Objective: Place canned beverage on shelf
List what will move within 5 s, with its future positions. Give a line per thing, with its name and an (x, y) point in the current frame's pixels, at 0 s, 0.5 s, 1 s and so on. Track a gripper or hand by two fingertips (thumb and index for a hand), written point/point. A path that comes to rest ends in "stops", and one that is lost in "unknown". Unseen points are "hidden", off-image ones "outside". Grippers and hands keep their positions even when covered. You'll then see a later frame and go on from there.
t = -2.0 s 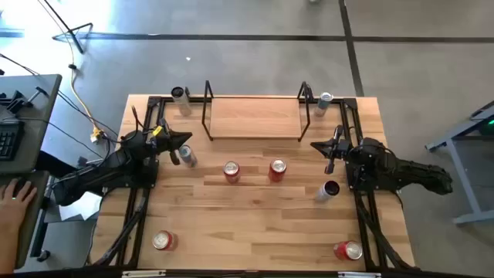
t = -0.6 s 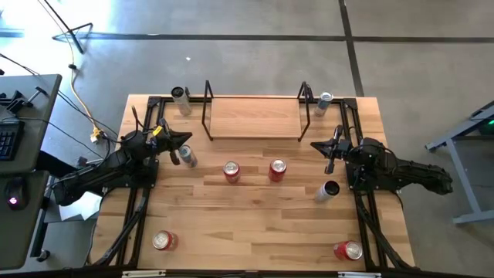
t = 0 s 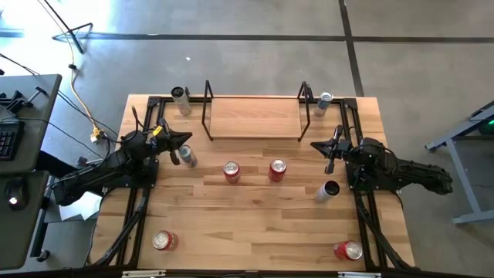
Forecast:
robot's right gripper: (311, 143)/(311, 143) (311, 143)/(311, 143) (311, 143)/(311, 143) (316, 135)/(316, 135) (311, 133)/(311, 133) (294, 140)/(294, 140) (280, 147)/(284, 136) (277, 162)/(279, 149) (278, 169)/(279, 155) (277, 175)/(277, 161) (273, 174)/(272, 160)

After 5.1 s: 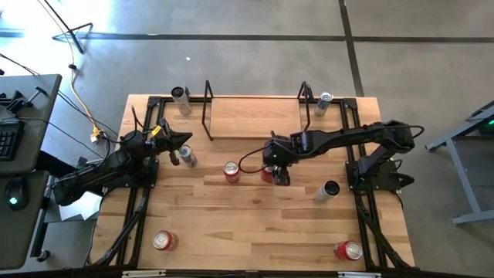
red soda can: (269, 172) (276, 139) (283, 107) (285, 95) (285, 96) stops
hand on the right: outside outside (347, 273)/(335, 254) (344, 270)/(334, 252) (339, 265)/(332, 247) (333, 260)/(330, 243) (334, 261)/(331, 244) (335, 262)/(332, 245) outside outside outside
robot's right gripper: (271, 172)/(271, 160) (271, 158)/(271, 146) (283, 102)/(285, 90) (289, 94)/(291, 85) (288, 96)/(291, 87) (285, 97)/(288, 87) (287, 98)/(290, 88) (288, 97)/(291, 85) (288, 94)/(290, 86) (268, 117)/(268, 117) (280, 138)/(280, 138)

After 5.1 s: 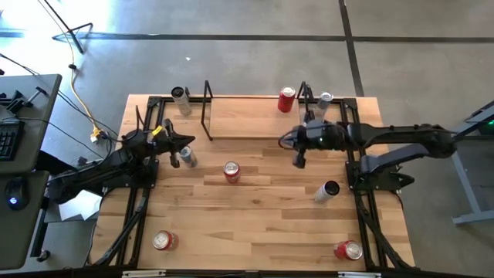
slim silver can with black top: (327, 192) (327, 192) (327, 192) (327, 192) (327, 192) hidden hidden hidden (303, 176) stops
robot's left gripper: (195, 138)/(195, 138) (196, 139)/(196, 139) (197, 142)/(197, 142) (197, 143)/(197, 143) (197, 143)/(197, 143) (197, 143)/(197, 143) (197, 144)/(197, 144) (198, 147)/(198, 147) stops
robot's right gripper: (283, 143)/(283, 143) (316, 168)/(319, 163) (326, 189)/(331, 174) (330, 193)/(335, 177) (329, 192)/(333, 177) (347, 206)/(352, 197) (334, 197)/(334, 197) (322, 197)/(322, 197) (310, 184)/(310, 184) (293, 167)/(301, 159) (290, 172)/(297, 162)

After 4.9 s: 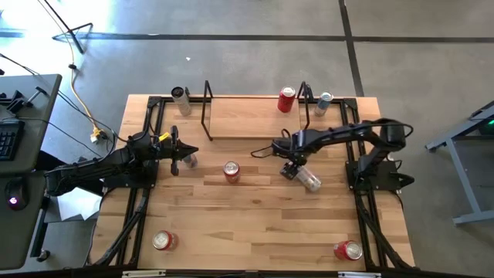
slim silver can with black top: (305, 177) (292, 169) (283, 161) (276, 153) (268, 145) stops
robot's right gripper: (291, 171)/(298, 161) (282, 171)/(287, 162) (269, 139)/(279, 134) (276, 136)/(287, 135) (260, 138)/(274, 133) (259, 139)/(273, 133) (251, 139)/(264, 131) (254, 136)/(266, 127) (261, 140)/(268, 126) (266, 141)/(271, 128) (266, 140)/(271, 127)

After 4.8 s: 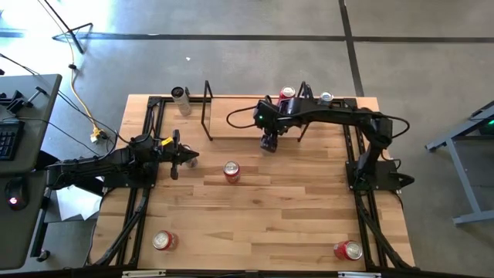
slim silver can with black top: (267, 142) (267, 142) (267, 142) (267, 142) (267, 142) (267, 142) (267, 142) (267, 142) (268, 141) (269, 138) (266, 107)
robot's right gripper: (265, 140)/(270, 126) (266, 140)/(271, 128) (264, 145)/(268, 133) (269, 140)/(273, 126) (267, 142)/(272, 129) (265, 136)/(271, 123) (267, 139)/(274, 127) (265, 140)/(272, 128) (266, 143)/(272, 132) (268, 136)/(271, 125) (269, 108)/(271, 98)

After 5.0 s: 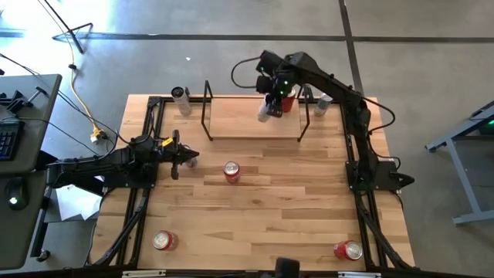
hand on the right: outside (294, 276)/(298, 263) (289, 271)/(296, 256) (287, 268)/(298, 254) outside outside outside outside outside outside outside
robot's right gripper: (269, 108)/(271, 98) (270, 108)/(271, 98) (268, 107)/(270, 95) (269, 104)/(271, 91) (272, 98)/(275, 84) (263, 106)/(263, 104) (256, 127)/(256, 127) (264, 125)/(264, 125) (267, 115)/(267, 115) (266, 112)/(266, 112) (268, 109)/(268, 109)

